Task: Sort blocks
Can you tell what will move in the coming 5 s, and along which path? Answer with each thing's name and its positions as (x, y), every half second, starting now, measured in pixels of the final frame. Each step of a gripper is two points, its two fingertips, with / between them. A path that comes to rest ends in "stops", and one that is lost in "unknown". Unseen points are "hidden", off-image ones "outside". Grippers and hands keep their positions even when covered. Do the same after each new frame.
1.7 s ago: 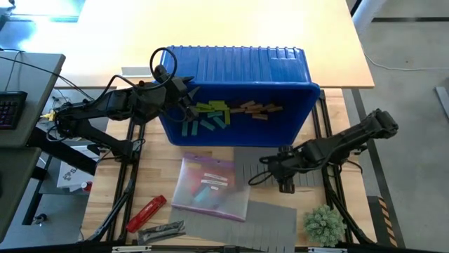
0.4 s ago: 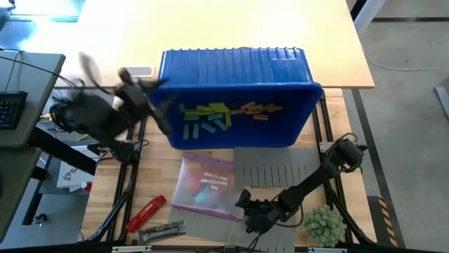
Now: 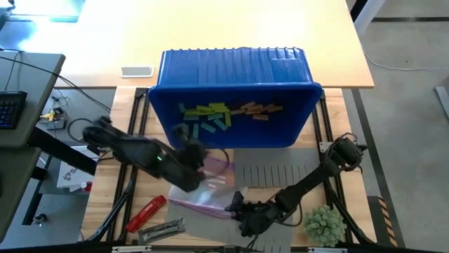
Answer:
clear zip bag of blocks: (208, 186) (208, 186) (203, 183) (198, 177) (194, 171) (194, 171) (193, 171) (191, 169) (197, 167) (194, 163) (192, 158)
robot's left gripper: (204, 136)/(208, 146) (212, 169)/(214, 178) (202, 171)/(204, 180) (183, 169)/(186, 180) (165, 153)/(169, 161) (174, 162)/(177, 169) (181, 175)/(183, 181) (167, 166)/(167, 166) (154, 152)/(154, 152) (160, 173)/(160, 179) (178, 182)/(175, 193)
robot's right gripper: (231, 216)/(225, 209) (239, 214)/(234, 206) (230, 206)/(229, 205) (214, 179)/(214, 179) (216, 167)/(216, 167) (210, 167)/(210, 167) (206, 166)/(206, 166) (204, 165)/(204, 165) (199, 158)/(199, 158) (201, 145)/(201, 145) (201, 133)/(201, 133)

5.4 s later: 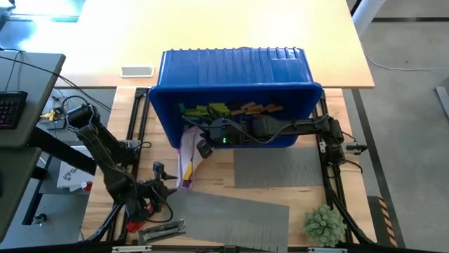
clear zip bag of blocks: (192, 158) (193, 158) (193, 158) (192, 158) (188, 161) (184, 164) (182, 167) (180, 171) (181, 168) stops
robot's left gripper: (178, 179)/(177, 190) (180, 181)/(179, 191) (186, 181)/(187, 190) (184, 178)/(184, 178) (165, 159)/(165, 159) (157, 156)/(157, 156) (151, 159)/(151, 159) (149, 167)/(149, 167) (154, 164)/(154, 164) (156, 160)/(156, 160) (156, 161)/(156, 161)
robot's right gripper: (202, 133)/(202, 133) (202, 133)/(202, 133) (201, 134)/(201, 134) (201, 138)/(201, 138) (212, 165)/(212, 165) (220, 177)/(224, 168) (215, 149)/(222, 141) (221, 125)/(228, 120) (218, 131)/(223, 125) (219, 135)/(221, 132) (221, 133)/(221, 133)

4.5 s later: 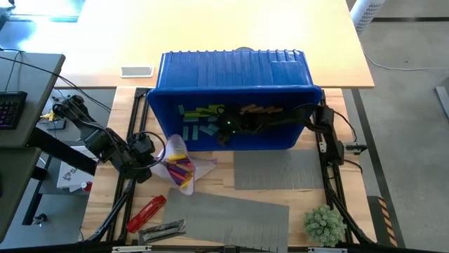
teal block: (215, 129) (215, 131) (216, 133) (216, 134) (213, 135) (208, 140) (197, 162) (188, 171) (191, 178) (189, 184) (188, 179)
robot's right gripper: (219, 135)/(221, 133) (221, 134)/(221, 134) (213, 133)/(220, 128) (214, 143)/(222, 138) (215, 140)/(218, 138) (209, 141)/(211, 138) (198, 165)/(200, 162) (188, 174)/(190, 170) (191, 181)/(193, 177) (190, 188)/(192, 184) (189, 188)/(191, 184)

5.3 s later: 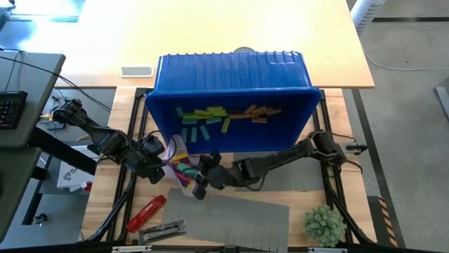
teal block: (187, 169) (183, 157) (185, 162) (188, 171) (191, 180) (194, 187) stops
robot's left gripper: (164, 163)/(164, 163) (166, 165)/(166, 165) (169, 171)/(169, 171) stops
robot's right gripper: (188, 174)/(190, 170) (180, 161)/(182, 157) (184, 164)/(186, 161) (189, 168)/(191, 164) (188, 167)/(192, 155) (203, 146)/(212, 136) (208, 148)/(219, 142) (229, 144)/(238, 139) (233, 147)/(242, 142) (233, 147)/(240, 140) (222, 150)/(229, 143)

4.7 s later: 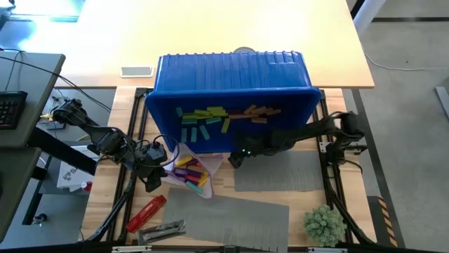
teal block: (204, 132) (204, 132) (204, 132) (203, 132) (192, 124) (194, 165) (188, 164) (200, 171) (200, 171) (198, 171) (196, 171)
robot's right gripper: (231, 154)/(238, 147) (213, 146)/(218, 137) (199, 137)/(205, 129) (208, 139)/(210, 137) (200, 127)/(202, 124) (199, 172)/(201, 167) (195, 168)/(199, 163) (205, 161)/(213, 148) (221, 156)/(227, 145) (221, 126)/(231, 123) (225, 125)/(235, 123)

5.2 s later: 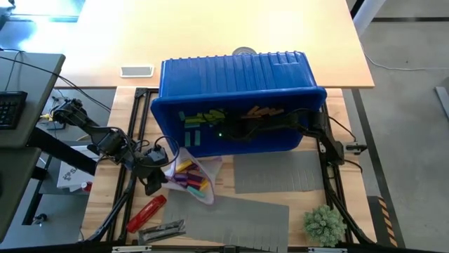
teal block: (196, 192) (195, 193) (194, 195) (194, 193) hidden hidden hidden (194, 190) (190, 184) stops
lime green block: hidden hidden (210, 143) (188, 177) (187, 169) (190, 169) stops
orange block: hidden hidden hidden (258, 125) (260, 124) hidden hidden hidden hidden (249, 150) (250, 160)
orange block: hidden hidden hidden (235, 124) (236, 123) hidden hidden hidden (227, 126) (227, 130) (227, 129)
robot's left gripper: (167, 180)/(167, 180) (166, 183)/(166, 183) (167, 181)/(167, 181) (169, 178)/(169, 178) (171, 175)/(171, 175) (172, 173)/(172, 173) (172, 174)/(172, 174) (171, 173)/(171, 173) (166, 171)/(166, 171) stops
robot's right gripper: (224, 127)/(234, 126) (230, 133)/(234, 132) (213, 146)/(216, 143) (191, 181)/(193, 176) (190, 172)/(195, 165) (212, 164)/(218, 152) (244, 142)/(253, 134) (252, 115)/(262, 111) (247, 113)/(257, 111) (253, 109)/(264, 107) (255, 119)/(265, 117)

